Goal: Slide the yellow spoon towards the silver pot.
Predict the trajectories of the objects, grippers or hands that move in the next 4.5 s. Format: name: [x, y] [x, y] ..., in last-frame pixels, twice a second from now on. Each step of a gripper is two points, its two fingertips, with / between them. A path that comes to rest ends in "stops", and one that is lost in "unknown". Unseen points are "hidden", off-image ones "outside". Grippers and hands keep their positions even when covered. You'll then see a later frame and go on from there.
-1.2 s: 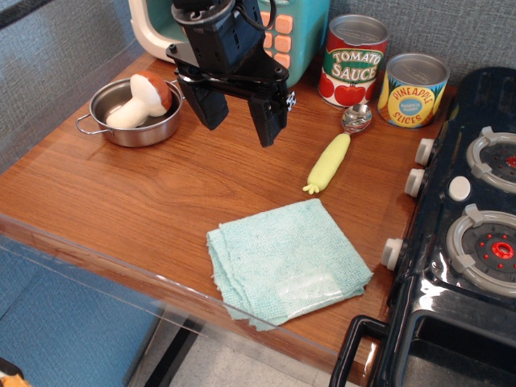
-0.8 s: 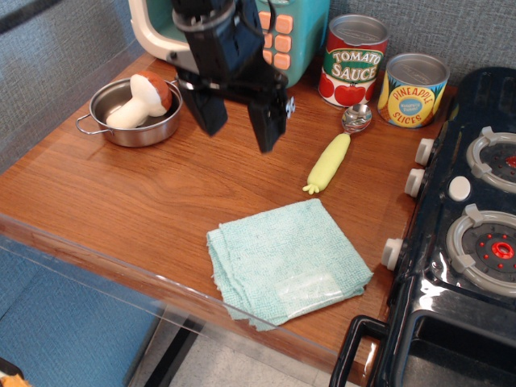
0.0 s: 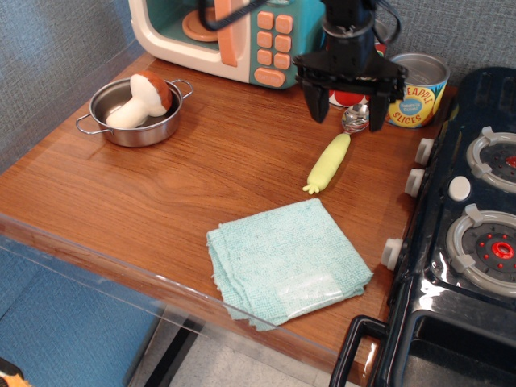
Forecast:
yellow-handled spoon: [338, 149] [338, 149] [338, 148] [324, 121] [297, 101] [266, 114] [236, 126] [218, 130] [214, 133] [216, 143]
black robot gripper: [319, 122]/[375, 131] [311, 147]/[363, 162] [318, 158]/[356, 173] [307, 133]/[333, 142] [281, 111]/[305, 120] [250, 122]/[274, 131] [220, 133]/[243, 143] [201, 135]/[224, 146] [192, 135]/[220, 149] [186, 140]/[226, 158]

